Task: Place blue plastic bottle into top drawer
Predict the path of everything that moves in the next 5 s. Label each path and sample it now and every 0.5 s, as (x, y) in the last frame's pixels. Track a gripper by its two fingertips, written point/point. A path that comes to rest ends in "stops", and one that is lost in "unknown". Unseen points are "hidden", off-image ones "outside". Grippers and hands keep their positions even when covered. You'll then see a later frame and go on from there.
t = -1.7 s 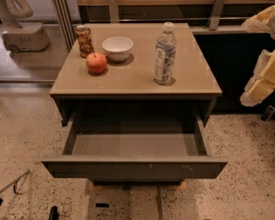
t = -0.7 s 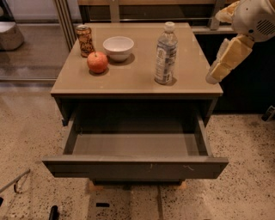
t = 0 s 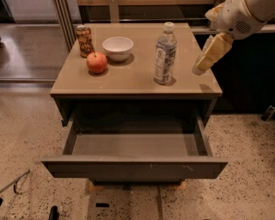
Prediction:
clear plastic water bottle: (165, 55) (165, 55) (165, 55) (165, 55) (165, 55) (165, 55) (165, 55) (165, 54) (165, 54) (166, 53) (171, 54)
robot gripper with yellow fingers: (197, 71)/(207, 15) (192, 71)/(204, 19) (184, 68)/(197, 20) (175, 64)/(189, 20) (169, 64)/(181, 24) (164, 65)/(175, 28) (159, 61)/(169, 32) (157, 57)/(165, 36) (158, 54)/(163, 40) (159, 52)/(165, 39) (164, 54)/(170, 39)

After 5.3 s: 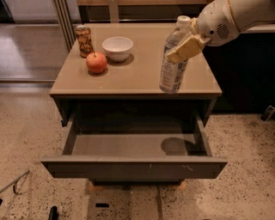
clear plastic water bottle: (175, 56) (174, 60) (171, 79) (168, 100) (165, 112) (165, 120) (163, 128) (162, 134) stops
robot gripper with yellow fingers: (168, 57)/(174, 40) (167, 61)/(173, 45) (164, 80)/(171, 63) (160, 102)/(169, 83) (159, 114)/(166, 96) (159, 124)/(166, 106) (157, 131)/(164, 115) (157, 137)/(163, 121) (157, 139)/(162, 123) stops

